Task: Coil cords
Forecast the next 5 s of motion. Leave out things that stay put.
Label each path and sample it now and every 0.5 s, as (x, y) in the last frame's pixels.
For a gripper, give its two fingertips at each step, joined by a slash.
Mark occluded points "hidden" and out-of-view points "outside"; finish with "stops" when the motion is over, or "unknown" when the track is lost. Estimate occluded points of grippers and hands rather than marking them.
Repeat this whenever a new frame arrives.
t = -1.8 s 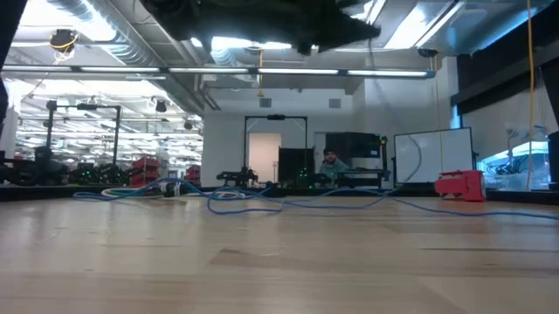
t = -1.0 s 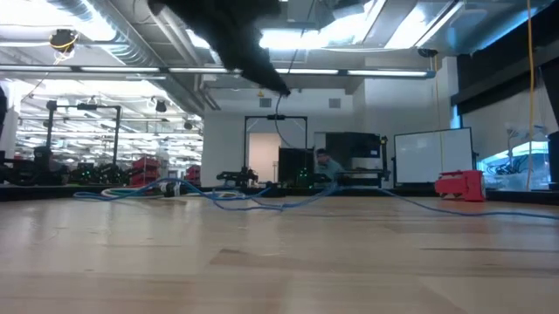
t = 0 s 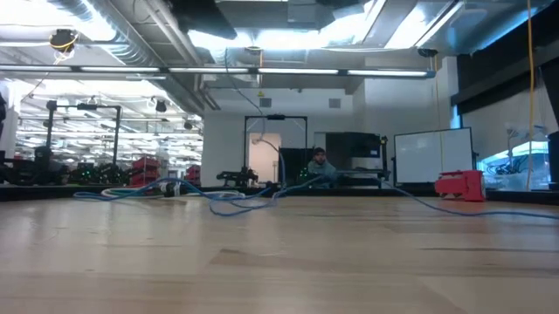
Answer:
blue cord: (293, 179) (301, 171) (306, 172) (323, 181) (339, 177) (327, 179) (319, 176) (314, 174) (314, 173) (316, 171) (324, 160)
black ring spool: hidden (320, 23) (309, 41) (307, 34) (307, 7) (301, 2) hidden hidden hidden hidden hidden
robot's left gripper: (236, 39)/(236, 39) outside outside outside (338, 31)/(338, 31) (338, 28)/(338, 28) (339, 26)/(339, 26) (340, 24)/(340, 24) (341, 22)/(341, 22) (342, 16)/(342, 16) (342, 15)/(342, 15)
robot's right gripper: outside (333, 17)/(334, 17) (321, 35)/(321, 35) (320, 32)/(321, 32) outside outside outside outside outside outside outside

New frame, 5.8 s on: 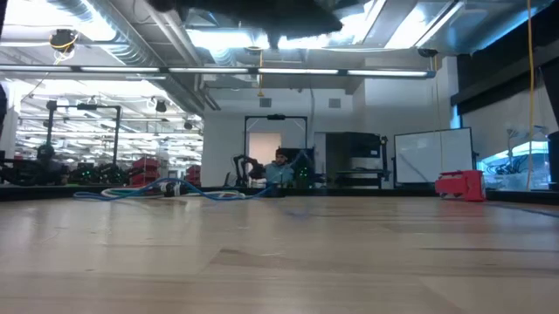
blue cord: (336, 144) (341, 153) (341, 150) (342, 155) (342, 156) (339, 152) (332, 145) (326, 139) (324, 142) (317, 137) (298, 108)
black ring spool: hidden hidden hidden hidden hidden hidden hidden (302, 6) (286, 8) (274, 2) hidden
robot's left gripper: (341, 24)/(344, 21) outside outside outside outside (332, 14)/(332, 14) (271, 7)/(271, 7) outside outside outside outside
robot's right gripper: outside outside outside outside outside outside outside outside (298, 10)/(299, 10) outside outside

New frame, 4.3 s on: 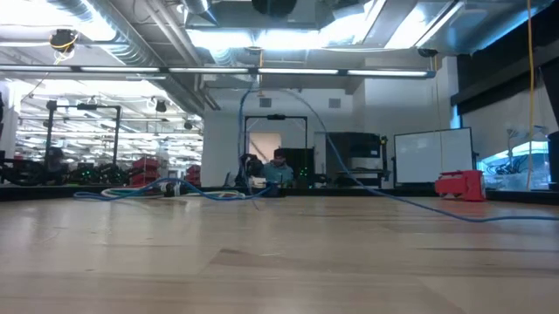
blue cord: (325, 148) (306, 120) (341, 109) (341, 129) (354, 186) (323, 188) (310, 185) (297, 183) (291, 178) (284, 174) (279, 170)
black ring spool: (274, 2) hidden hidden hidden hidden (323, 3) (311, 21) (300, 39) hidden hidden hidden
robot's left gripper: outside outside outside (297, 33)/(297, 33) (248, 47)/(248, 47) (226, 6)/(226, 6) outside outside outside outside outside
robot's right gripper: outside outside outside outside outside outside (325, 19)/(325, 19) (311, 37)/(311, 37) outside outside outside

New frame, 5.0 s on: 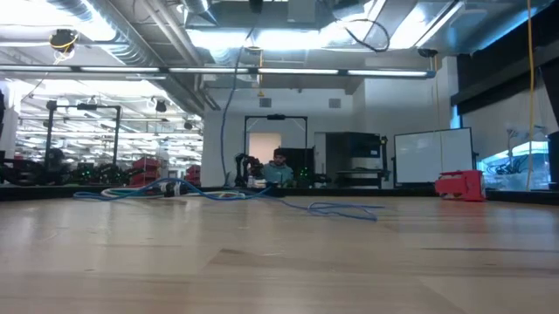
blue cord: (279, 170) (294, 172) (309, 174) (317, 172) (319, 170) (321, 171) (321, 171) (306, 171) (291, 171) (292, 171) (282, 177)
black ring spool: hidden hidden (311, 15) hidden hidden hidden hidden hidden (320, 30) (302, 71) (279, 65)
robot's left gripper: outside (293, 46)/(293, 40) (236, 78)/(235, 72) (301, 19)/(303, 10) (334, 33)/(339, 22) (366, 33)/(370, 20) (366, 35)/(366, 33) (303, 67)/(303, 67) (273, 57)/(273, 57) (284, 38)/(284, 38) (301, 25)/(301, 24)
robot's right gripper: outside outside outside (335, 1)/(335, 2) outside outside outside outside (335, 24)/(335, 24) (315, 68)/(315, 68) (295, 65)/(296, 65)

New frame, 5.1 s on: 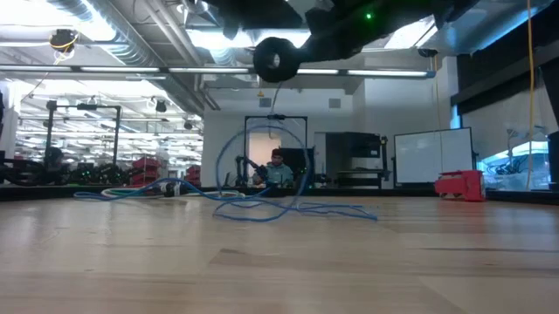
blue cord: (278, 179) (281, 179) (285, 179) (286, 181) (286, 183) (281, 187) (251, 194) (226, 201) (225, 201) (228, 201) (239, 200)
black ring spool: (276, 60) (295, 48) (309, 51) (309, 54) (310, 56) (310, 56) hidden hidden hidden hidden hidden
robot's left gripper: (301, 22)/(301, 22) (278, 52)/(279, 50) (271, 91)/(273, 84) (302, 118)/(300, 129) (300, 132)/(298, 146) (284, 152)/(284, 154) (245, 186)/(244, 187) (175, 232)/(175, 232) (162, 239)/(161, 240) (170, 232)/(167, 237) (187, 145)/(177, 150)
robot's right gripper: (292, 58)/(292, 58) (309, 46)/(309, 46) (322, 48)/(322, 48) (322, 50)/(322, 50) (323, 53)/(323, 53) (323, 53)/(323, 53) (353, 16)/(354, 16) outside outside outside outside

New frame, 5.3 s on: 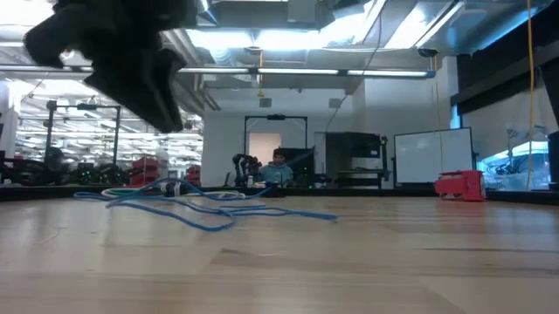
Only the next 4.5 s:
blue cord: (246, 200) (245, 201) (246, 202) (244, 202) (242, 202) (240, 201) (239, 201) (239, 201) (234, 203) (227, 204)
robot's left gripper: (183, 129)/(172, 132) (266, 60)/(265, 59) (322, 8)/(325, 1) (327, 12)/(328, 5) (335, 14)/(335, 11) (330, 19)/(329, 17) (320, 16)/(321, 16) (315, 55)/(316, 57) (316, 55)/(316, 56) (267, 67)/(267, 67)

